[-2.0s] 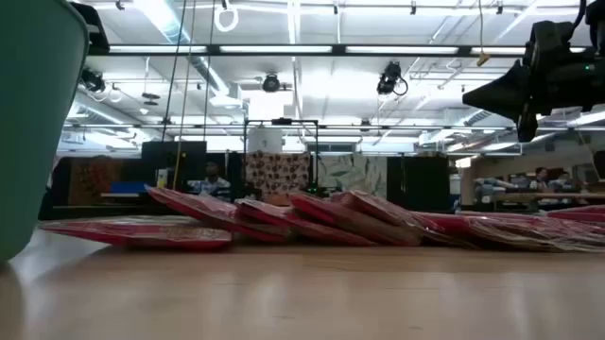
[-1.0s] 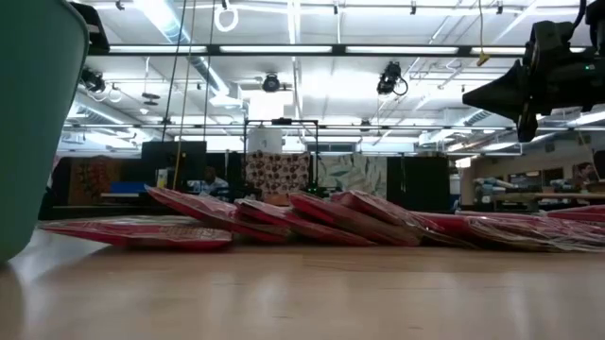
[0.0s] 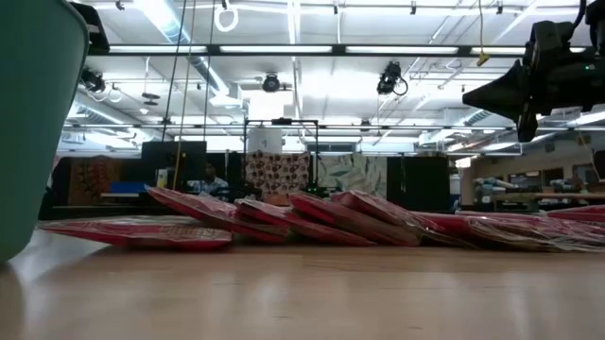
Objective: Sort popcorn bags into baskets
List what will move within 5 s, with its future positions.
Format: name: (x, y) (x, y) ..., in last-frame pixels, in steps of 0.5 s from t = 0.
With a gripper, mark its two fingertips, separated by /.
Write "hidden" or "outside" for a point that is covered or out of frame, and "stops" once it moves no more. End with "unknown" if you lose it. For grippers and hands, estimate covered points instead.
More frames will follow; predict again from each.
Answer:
red popcorn bag: (217, 213) (217, 213) (217, 213) (217, 213) (217, 213) (217, 213) (217, 213) (217, 213) (219, 202) (220, 184) (222, 165)
red popcorn bag: (302, 224) (302, 224) (302, 224) (302, 224) (302, 224) (302, 224) (302, 224) (302, 224) (302, 221) (301, 215) (300, 210)
red popcorn bag: (140, 231) (140, 231) (140, 231) (140, 231) (140, 231) (140, 231) (140, 231) (140, 231) (144, 231) (150, 230) (156, 229)
robot's left gripper: outside outside outside (142, 33)/(139, 29) (182, 60)/(181, 56) (200, 117)/(201, 102) (198, 166)/(214, 145) (174, 193)/(201, 176) (185, 227)/(219, 212) (209, 227)/(220, 222) (229, 178)/(231, 177)
robot's right gripper: (463, 99)/(463, 101) (463, 99)/(463, 101) (463, 75)/(463, 77) (460, 80)/(459, 82) (451, 70)/(451, 72) (411, 54)/(411, 55) (376, 111)/(376, 111) (376, 95)/(376, 96) (376, 90)/(376, 91) stops

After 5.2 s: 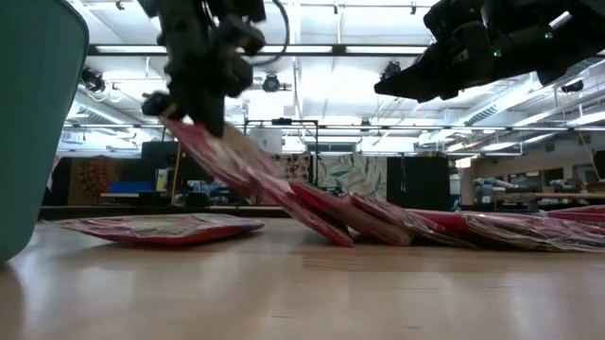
red popcorn bag: (223, 158) (159, 81) hidden hidden hidden hidden hidden hidden hidden hidden hidden
red popcorn bag: (300, 208) (295, 228) stops
robot's left gripper: (216, 136)/(217, 135) (154, 63)/(154, 61) (5, 8)/outside outside outside (76, 52)/(11, 29) (244, 83)/(223, 74) (274, 165)/(284, 154) (296, 185)/(316, 167) (299, 206)/(323, 186) (303, 214)/(324, 198)
robot's right gripper: (375, 88)/(374, 88) (375, 89)/(375, 89) (376, 92)/(375, 93) (371, 108)/(371, 108) (371, 111)/(370, 111) (370, 110)/(370, 111) (374, 125)/(373, 125) (378, 139)/(378, 138) (375, 131)/(374, 131) (374, 127)/(373, 127) (373, 124)/(372, 124)

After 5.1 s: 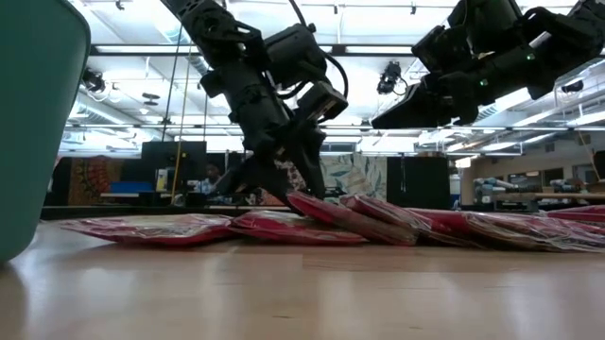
red popcorn bag: (353, 219) (335, 201) (255, 139) (157, 63) (117, 33) hidden hidden hidden hidden hidden hidden
robot's left gripper: (306, 213)/(324, 199) (319, 190)/(320, 189) (258, 111)/(259, 111) (157, 15)/(157, 14) outside outside outside (132, 94)/(100, 83) (266, 121)/(263, 116) (260, 188)/(270, 182) (261, 206)/(273, 196)

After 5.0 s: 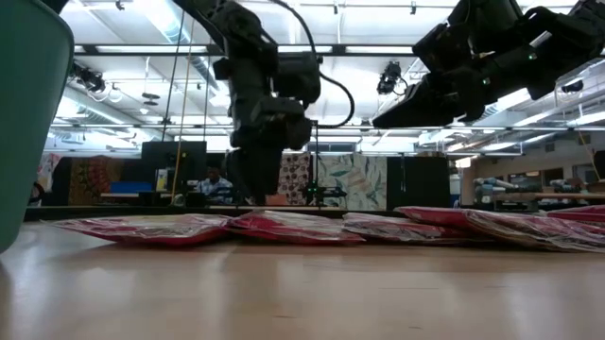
red popcorn bag: (293, 228) (292, 228) (287, 229) (282, 232) (282, 234) (282, 234) (285, 235) (288, 223) (283, 188) (254, 133) (204, 58)
red popcorn bag: (155, 229) (153, 229) (149, 229) (144, 230) stops
robot's left gripper: (261, 206)/(273, 196) (252, 224)/(266, 210) (252, 234)/(264, 225) (259, 229)/(260, 228) (260, 218)/(263, 210) (261, 229)/(264, 219) (262, 231)/(263, 228) (282, 191)/(282, 190) (267, 119)/(267, 118) (235, 38)/(235, 38) outside

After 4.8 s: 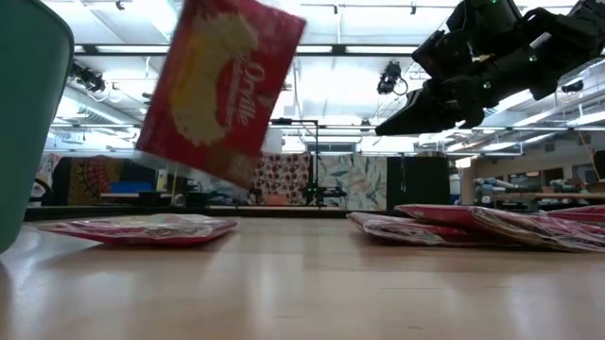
red popcorn bag: (220, 87) (181, 15) (49, 3) hidden hidden hidden hidden hidden hidden hidden hidden
robot's left gripper: outside outside outside outside outside outside outside (121, 92)/(123, 91) (191, 137)/(197, 136) (169, 196)/(164, 199) (156, 232)/(151, 235)
robot's right gripper: (376, 131)/(376, 131) (376, 129)/(376, 129) (376, 127)/(376, 127) (376, 127)/(376, 127) (375, 123)/(374, 123) (374, 118)/(373, 118) stops

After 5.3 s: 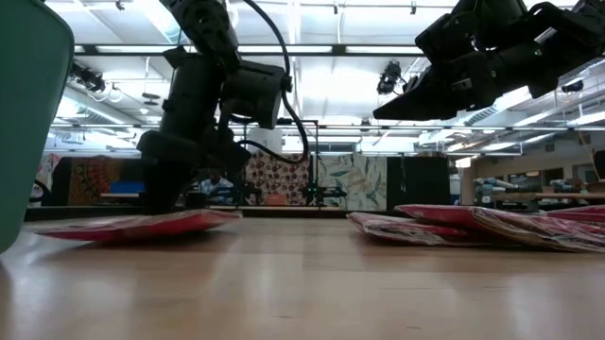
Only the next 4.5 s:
red popcorn bag: (140, 226) (247, 220) (284, 209) (279, 198) (278, 196) (286, 195) (292, 192) (273, 181) (253, 155) (195, 51)
robot's left gripper: (156, 235)/(154, 237) (208, 195)/(208, 195) (232, 172)/(233, 172) (258, 144)/(258, 144) (260, 144)/(260, 144) (267, 142)/(267, 142) (272, 140)/(276, 133) (277, 143)/(285, 129) (265, 123)/(265, 122) (216, 19)/(217, 17)
robot's right gripper: (375, 113)/(374, 114) (376, 117)/(375, 117) (381, 134)/(376, 137) (344, 166)/(336, 174) (347, 155)/(336, 167) (331, 149)/(326, 158) (329, 152)/(329, 153) (319, 134)/(319, 135) (330, 135)/(327, 139) (364, 124)/(361, 127)

